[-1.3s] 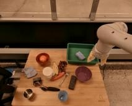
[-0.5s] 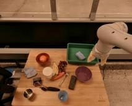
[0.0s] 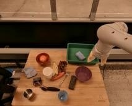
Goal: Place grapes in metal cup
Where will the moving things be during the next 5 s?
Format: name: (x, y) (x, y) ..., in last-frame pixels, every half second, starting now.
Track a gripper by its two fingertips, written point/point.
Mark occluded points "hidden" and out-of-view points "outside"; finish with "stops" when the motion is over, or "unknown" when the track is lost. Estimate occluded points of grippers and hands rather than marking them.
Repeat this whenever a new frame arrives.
robot's right gripper: (89, 61)/(104, 64) (89, 61)/(104, 64) (87, 61)/(102, 63) (72, 60)/(86, 60) (64, 59)/(77, 58) (62, 61)/(75, 59) (56, 66)/(68, 64) (56, 66)/(67, 64) (56, 66)/(67, 64) (58, 66)/(68, 65) (59, 66)/(69, 65)

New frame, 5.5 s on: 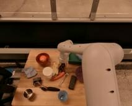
bunch of red grapes: (62, 66) (63, 66) (61, 66) (61, 65) (59, 61) (52, 61) (43, 65) (40, 68) (40, 68) (35, 73) (31, 81)
robot's right gripper: (59, 67)/(68, 66) (62, 67)/(64, 67) (62, 66)/(63, 66) (62, 65)/(63, 65) (61, 61)/(61, 61) (54, 58)/(55, 58) (46, 62)/(47, 61) (43, 66)/(43, 65) (43, 66)/(44, 65) (39, 70)/(40, 69) (33, 76)/(33, 75)

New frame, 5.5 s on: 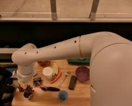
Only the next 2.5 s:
bunch of red grapes: (26, 90) (27, 92) (28, 94) (28, 93) (30, 91) (31, 90)
robot's right gripper: (27, 85)/(28, 84) (29, 92)/(30, 91) (30, 90)/(31, 90) (29, 90)/(32, 87) (24, 92)/(34, 82) (23, 92)/(36, 80)

